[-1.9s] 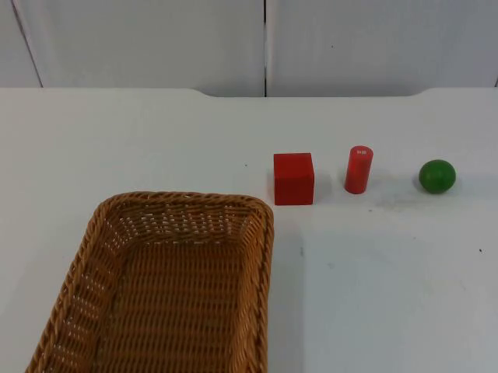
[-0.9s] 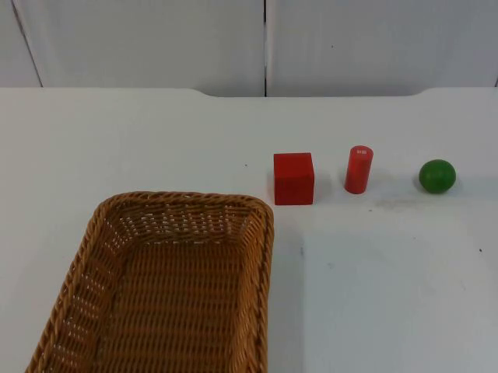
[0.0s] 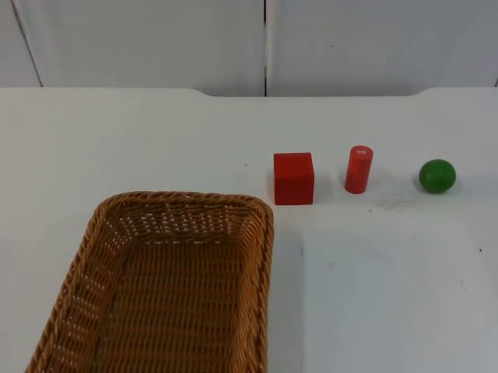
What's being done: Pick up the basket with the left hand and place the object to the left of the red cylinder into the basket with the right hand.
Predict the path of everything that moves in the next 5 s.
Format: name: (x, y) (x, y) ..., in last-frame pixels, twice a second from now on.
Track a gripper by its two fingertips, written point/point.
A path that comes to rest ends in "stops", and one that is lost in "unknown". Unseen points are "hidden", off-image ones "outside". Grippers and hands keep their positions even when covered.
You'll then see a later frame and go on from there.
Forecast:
brown wicker basket: (162, 294) (162, 294) (162, 294) (162, 294) (162, 294) (162, 294) (162, 294) (159, 294) (155, 295) (144, 291) (128, 269)
left gripper: outside outside (47, 246)/(37, 249) (81, 284)/(0, 284) (94, 294)/(11, 297) (107, 304)/(22, 309) (120, 315)/(33, 321) (109, 318)/(48, 322) (98, 321)/(58, 322) (85, 315)/(48, 315) (59, 288)/(20, 290)

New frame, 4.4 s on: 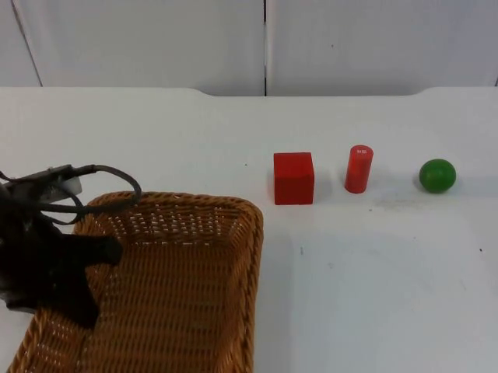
brown wicker basket: (147, 295) (131, 273) (106, 256) (80, 249) (97, 251) (98, 251) (100, 249) (102, 248) (105, 246) (108, 245) (110, 243)
left gripper: (90, 320)/(54, 320) (64, 293)/(26, 295) (32, 272)/(6, 276) (0, 264)/(0, 268) (2, 269)/(0, 272) (3, 269)/(0, 272) (5, 270)/(0, 273) (7, 269)/(0, 272) (11, 267)/(0, 270) (14, 264)/(0, 268) (18, 262)/(0, 266)
right gripper: outside outside outside outside outside outside outside (357, 36)/(357, 25) (344, 95)/(347, 77) (321, 155)/(329, 125) (300, 190)/(308, 147)

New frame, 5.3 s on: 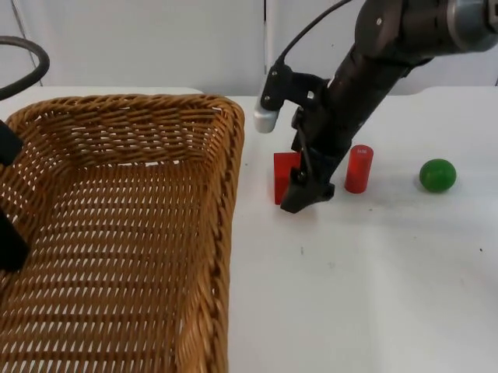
red cube: (293, 179) (293, 179) (295, 178) (317, 97) (350, 10) (369, 0) (323, 0) (195, 0) (128, 47) (128, 130) (135, 173)
right gripper: (288, 208)/(297, 159) (287, 203)/(295, 160) (290, 194)/(295, 164) (313, 111)/(317, 84) (335, 28)/(338, 3) outside outside (132, 0)/(142, 0) (121, 56)/(134, 38) (117, 148)/(133, 110) (120, 195)/(137, 146)

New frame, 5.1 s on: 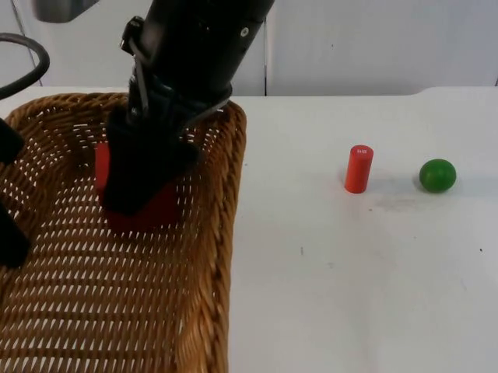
red cube: (136, 184) (136, 183) (137, 184) (137, 185) (137, 186) (138, 185) (138, 184) (137, 181) (141, 183) (147, 189) (158, 186)
left gripper: (21, 257)/(0, 261) (21, 256)/(0, 260) (22, 256)/(0, 260) (22, 256)/(0, 260) (22, 256)/(0, 260) (23, 255)/(0, 259) (24, 253)/(0, 257) (25, 249)/(0, 253) (35, 246)/(7, 247) (51, 242)/(19, 240) (73, 230)/(40, 225)
right gripper: (121, 207)/(138, 155) (109, 16)/(128, 0) outside outside outside outside outside outside outside outside outside

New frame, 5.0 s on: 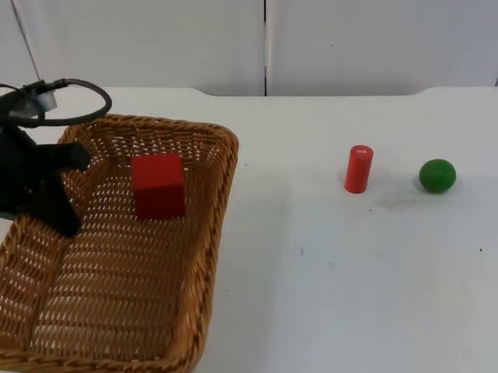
brown wicker basket: (114, 245) (101, 254) (97, 257) (100, 260) stops
red cube: (158, 186) (143, 196) (137, 200) (138, 205) stops
left gripper: (73, 230)/(40, 225) (62, 240)/(30, 236) (58, 244)/(26, 240) (88, 213)/(9, 231) (46, 82)/(0, 101) (9, 64)/(0, 85) outside outside outside outside outside

